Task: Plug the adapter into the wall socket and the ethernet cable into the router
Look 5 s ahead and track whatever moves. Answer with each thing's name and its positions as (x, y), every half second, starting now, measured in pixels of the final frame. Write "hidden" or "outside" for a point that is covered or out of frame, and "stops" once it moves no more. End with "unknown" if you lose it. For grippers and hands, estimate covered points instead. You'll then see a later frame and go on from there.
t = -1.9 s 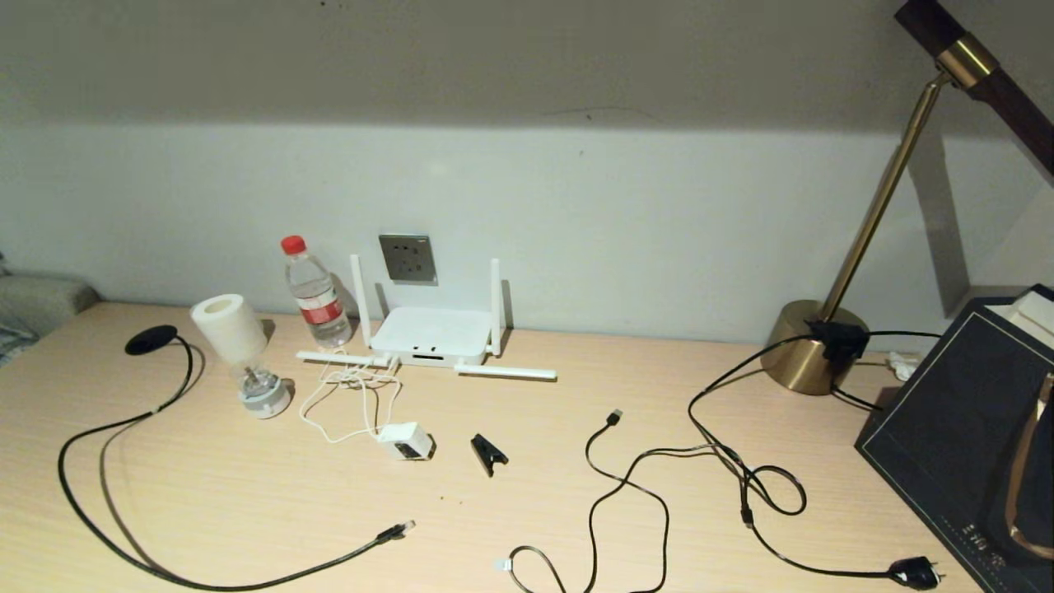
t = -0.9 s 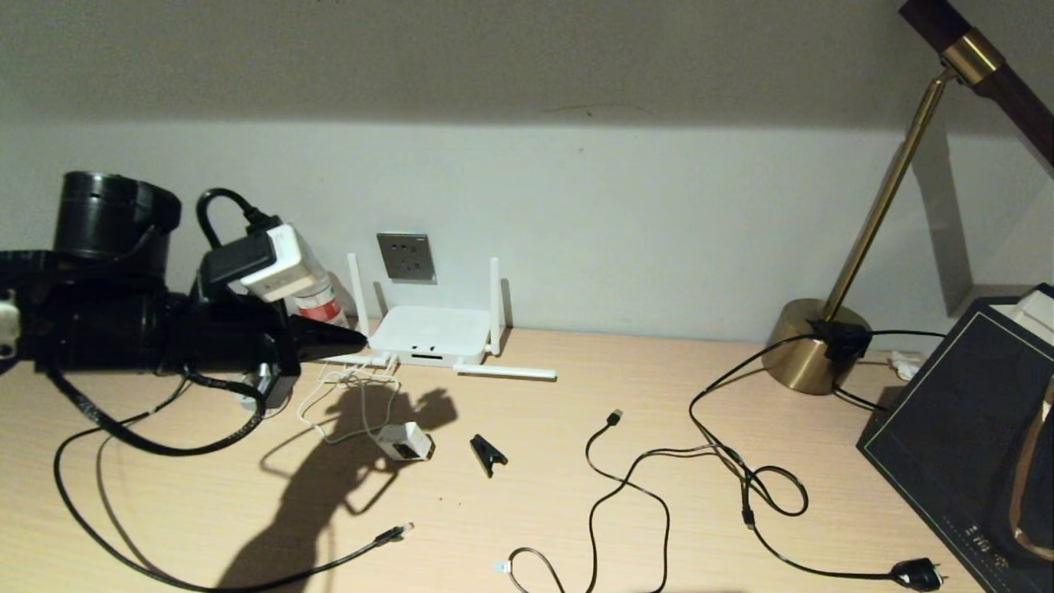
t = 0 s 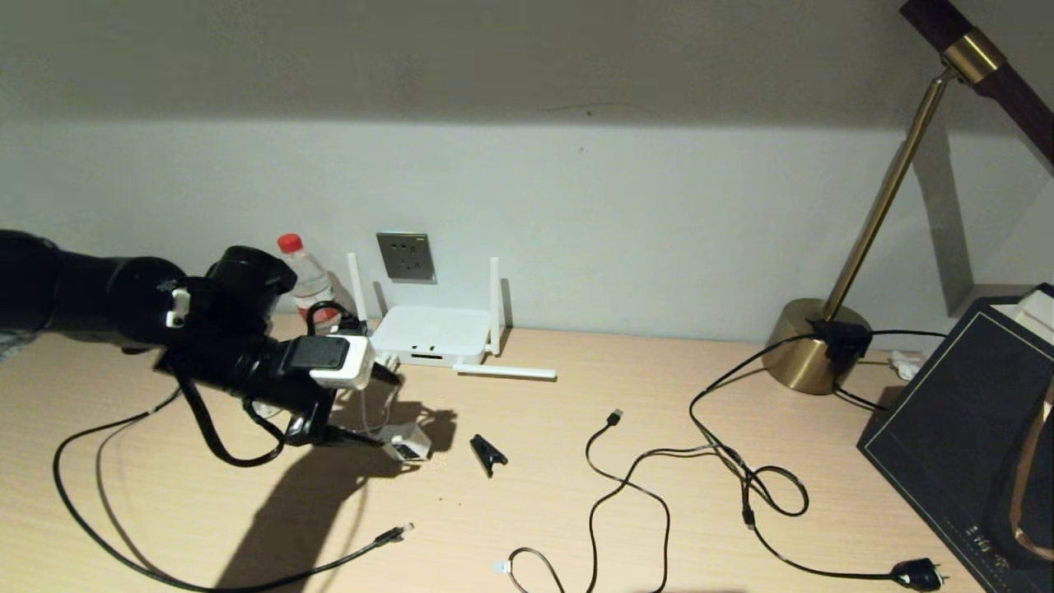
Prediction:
white power adapter: (407, 440) (407, 440) (407, 440) (407, 440) (407, 440) (407, 440) (408, 435) (419, 415) (387, 339) (343, 301) (326, 285)
robot's left gripper: (373, 400) (389, 429) (401, 428) (401, 429) (408, 418) (410, 421) (409, 423) (418, 407) (378, 337) (325, 278) (315, 284)

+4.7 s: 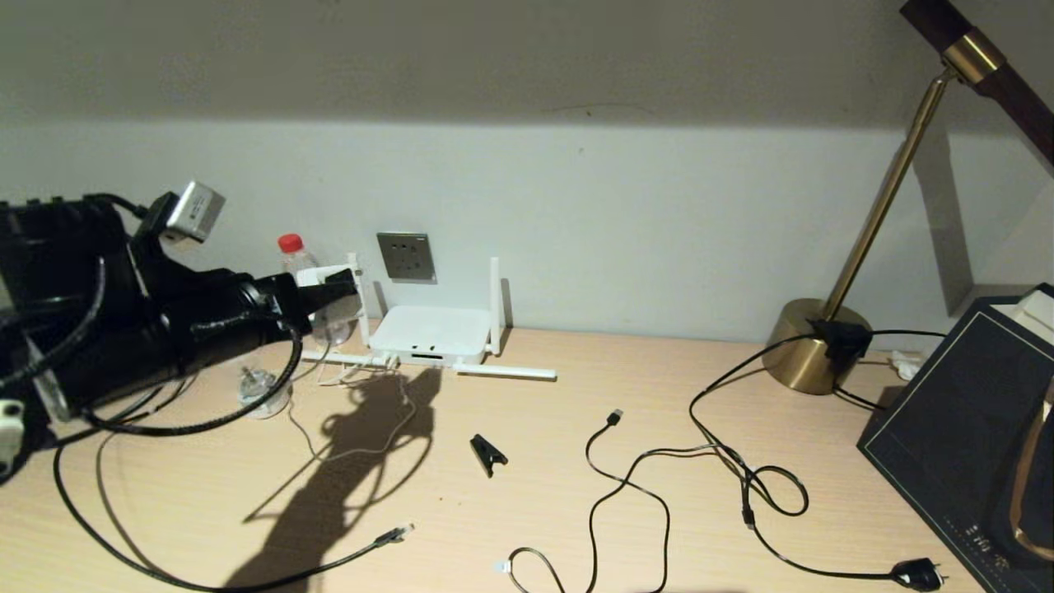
white power adapter: (328, 293) (333, 285) (364, 291) (376, 289) (382, 286) (376, 282) (374, 280) (376, 280) stops
robot's left gripper: (315, 288) (329, 290) (366, 294) (380, 291) (384, 286) (379, 283) (377, 281) (379, 282) stops

